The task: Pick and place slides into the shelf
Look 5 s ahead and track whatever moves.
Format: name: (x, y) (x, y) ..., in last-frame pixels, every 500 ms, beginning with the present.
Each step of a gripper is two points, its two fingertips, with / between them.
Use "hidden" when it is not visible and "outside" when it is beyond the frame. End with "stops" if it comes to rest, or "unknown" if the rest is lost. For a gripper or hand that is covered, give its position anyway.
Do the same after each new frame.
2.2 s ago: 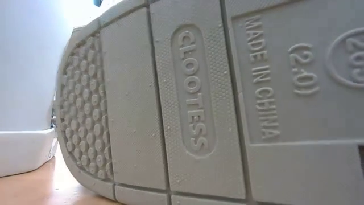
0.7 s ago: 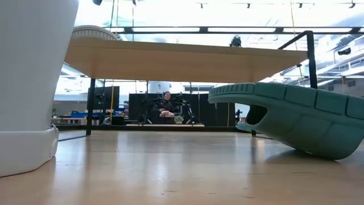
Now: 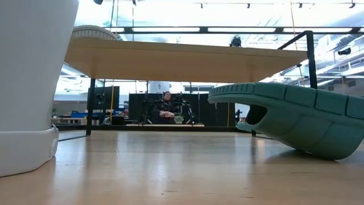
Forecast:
beige slide sandal: hidden hidden (198, 2) (197, 1) (197, 1) (197, 1) (196, 0) hidden (185, 2) (176, 3) (167, 5)
right gripper: outside outside outside outside outside outside outside outside (212, 2)/(213, 0) (219, 16)/(214, 11) (203, 23)/(199, 7)

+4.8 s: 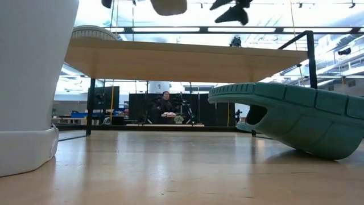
beige slide sandal: (169, 4) (165, 6) (165, 8) (166, 9) (167, 8) (167, 12) (167, 17) (168, 21) (168, 39) (162, 36) (161, 44)
right gripper: (215, 22)/(210, 9) (189, 24)/(187, 4) (183, 34)/(185, 13) (176, 38)/(181, 17) (168, 31)/(173, 10) (169, 32)/(172, 15) (170, 33)/(172, 20) (171, 34)/(171, 26) (173, 48)/(172, 40) (166, 51)/(166, 44) (165, 57)/(165, 50)

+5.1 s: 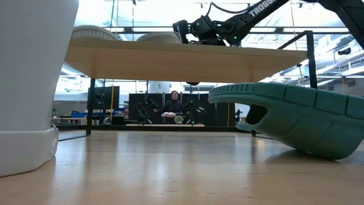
right gripper: (165, 59)/(164, 52) (166, 60)/(165, 53) (166, 60)/(165, 53) (165, 60)/(164, 53) (165, 60)/(164, 54) (165, 60)/(164, 54) (165, 60)/(164, 54) (165, 63)/(164, 52) (164, 78)/(163, 46) (166, 80)/(164, 45) (176, 79)/(173, 49)

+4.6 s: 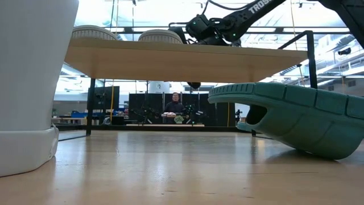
right gripper: (167, 79)/(164, 45) (178, 79)/(175, 50) (217, 77)/(207, 58) (271, 87)/(253, 74) (314, 102)/(286, 92) (322, 116)/(289, 108) (314, 126)/(285, 118) (304, 133)/(285, 126) (299, 129)/(280, 123) (310, 123)/(282, 115) (330, 125)/(294, 118)

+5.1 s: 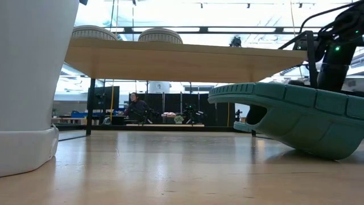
green slide sandal: (275, 122) (275, 122) (274, 122) (246, 97) (232, 20) (218, 11) (205, 1) hidden hidden hidden hidden
right gripper: (334, 125)/(297, 120) (323, 132)/(299, 121) (310, 127)/(305, 123) (272, 80)/(271, 77) (263, 17)/(262, 13) (246, 11)/(246, 6) (230, 5)/(230, 0) outside outside outside (213, 0)/(216, 0)

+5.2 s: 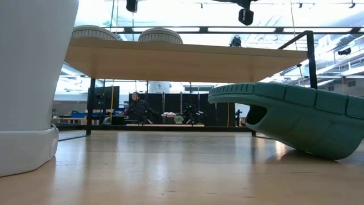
green slide sandal: hidden hidden hidden hidden hidden hidden (205, 0) (224, 2) (234, 4) (237, 6) (240, 8)

